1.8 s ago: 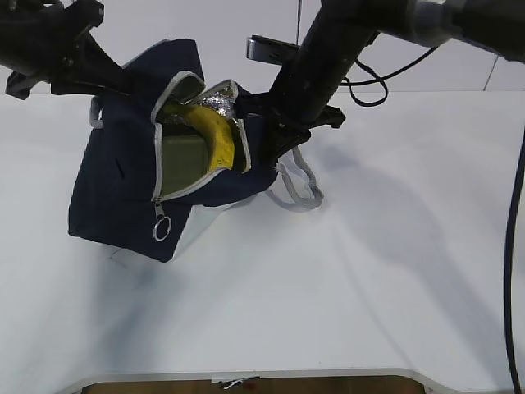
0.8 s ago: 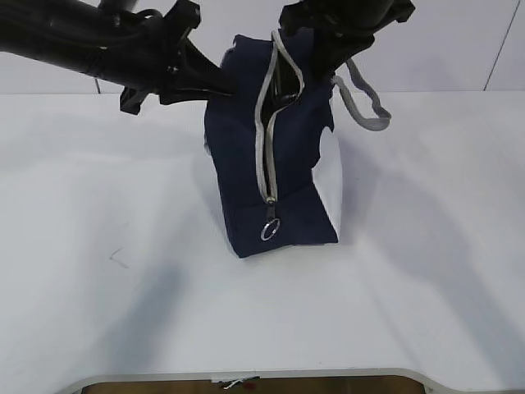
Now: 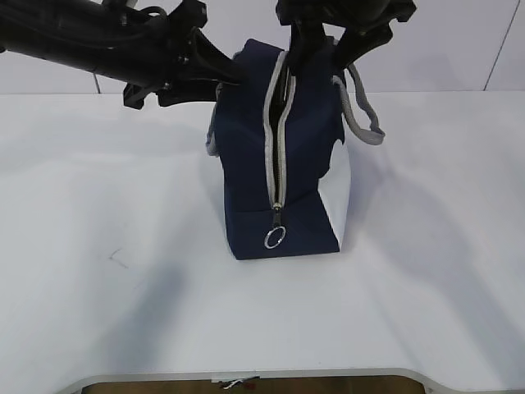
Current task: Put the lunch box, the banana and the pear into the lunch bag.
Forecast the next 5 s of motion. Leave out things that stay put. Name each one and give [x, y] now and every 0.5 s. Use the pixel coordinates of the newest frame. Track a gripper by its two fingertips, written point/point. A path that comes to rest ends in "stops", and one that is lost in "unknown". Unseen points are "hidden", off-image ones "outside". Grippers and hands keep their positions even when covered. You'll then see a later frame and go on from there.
navy lunch bag: [282, 151] [288, 149] [290, 149] stops
robot's left gripper: [227, 88]/[241, 73] [213, 56]/[234, 34] [196, 123]/[218, 110] [108, 168]/[135, 166] [10, 120]/[43, 123] outside/[24, 111] outside/[24, 111] outside/[23, 111] outside/[28, 111] stops
robot's right gripper: [295, 69]/[334, 66] [307, 6]/[351, 4] [367, 13]/[413, 9] [414, 105]/[459, 97] [387, 139]/[426, 129] [337, 206]/[365, 171] [331, 242]/[364, 214] [292, 270]/[323, 239] [287, 307]/[315, 278] [274, 262]/[305, 238] [277, 277]/[307, 255]

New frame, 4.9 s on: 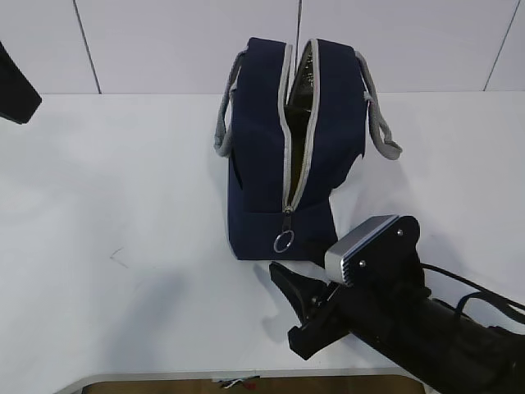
robot's right gripper: [276, 271]/[307, 249] [269, 260]/[299, 240] [263, 260]/[293, 243] [271, 261]/[302, 247] [276, 259]/[298, 249] [278, 252]/[295, 245] [281, 256]/[298, 249] [281, 250]/[298, 243] [291, 256]/[301, 252] [291, 252]/[301, 248] [295, 251]/[297, 250]

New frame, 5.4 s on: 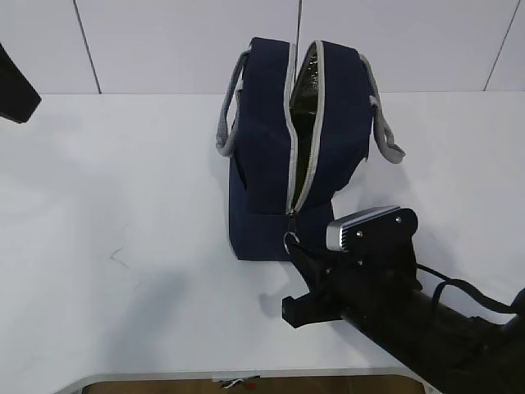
navy lunch bag: [298, 149] [298, 149] [292, 150] [280, 154] [274, 165] [274, 171] [274, 172] [274, 171] [270, 175] [262, 183] [261, 182]
robot's left gripper: [1, 109]/[28, 111] [1, 109]/[28, 111] [2, 123]/[29, 125] [7, 221]/[28, 228] [78, 197]/[95, 205] [141, 206]/[164, 216] [189, 192]/[211, 211] [227, 196]/[237, 203] [222, 218]/[222, 218] [209, 213]/[209, 213] [203, 216]/[203, 217]
robot's right gripper: [296, 253]/[297, 253] [308, 241]/[309, 240] [289, 202]/[290, 202] [268, 159]/[269, 159] [269, 115]/[270, 115] [276, 132]/[277, 131] [275, 130]/[277, 129] [273, 112]/[274, 112] [289, 94]/[290, 94] [275, 41]/[276, 41] [306, 21]/[307, 21]

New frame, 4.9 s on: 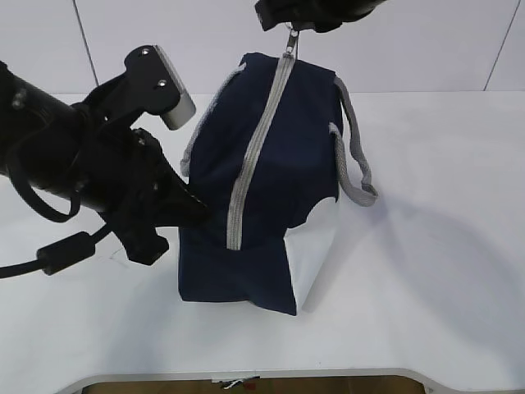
navy lunch bag: [261, 182] [251, 186] [239, 189] [231, 191] [223, 193] [217, 195] [213, 194] [197, 185] [182, 168] [178, 170] [175, 172]
robot's left gripper: [205, 216]/[205, 216] [186, 209]/[186, 209] [149, 208]/[149, 208] [144, 184]/[163, 201] [154, 71]/[180, 73] [188, 94]/[212, 96] [200, 112]/[205, 112] [181, 95]/[181, 95] [171, 77]/[171, 77] [167, 79]/[167, 79] [166, 80]/[166, 80]
robot's right gripper: [301, 19]/[302, 19] [313, 38]/[314, 38] [300, 55]/[300, 55] [294, 58]/[295, 58] [293, 58]/[294, 58] [292, 56]/[292, 56] [291, 55]/[292, 55] [288, 60]/[289, 60] [297, 81]/[298, 81] [289, 106]/[290, 106] [285, 110]/[286, 110]

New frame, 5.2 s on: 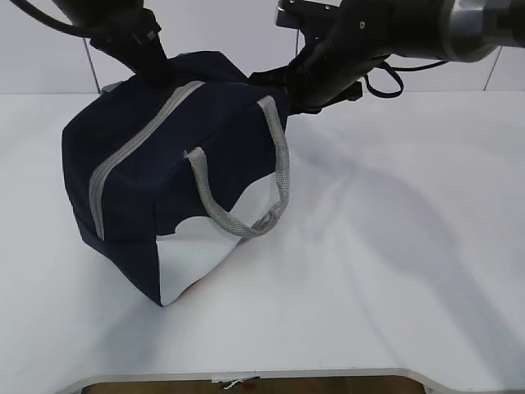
robot's left gripper: [166, 80]/[166, 80] [170, 90]/[170, 90] [170, 90]/[170, 91] [155, 89]/[164, 92] [135, 88]/[163, 91] [92, 23]/[124, 26] outside outside stops
robot's right gripper: [285, 110]/[286, 110] [276, 106]/[296, 107] [271, 55]/[300, 59] [287, 42]/[319, 42] [300, 34]/[334, 32] [320, 14]/[357, 13] [409, 51]/[449, 48] [519, 145]/outside outside outside outside

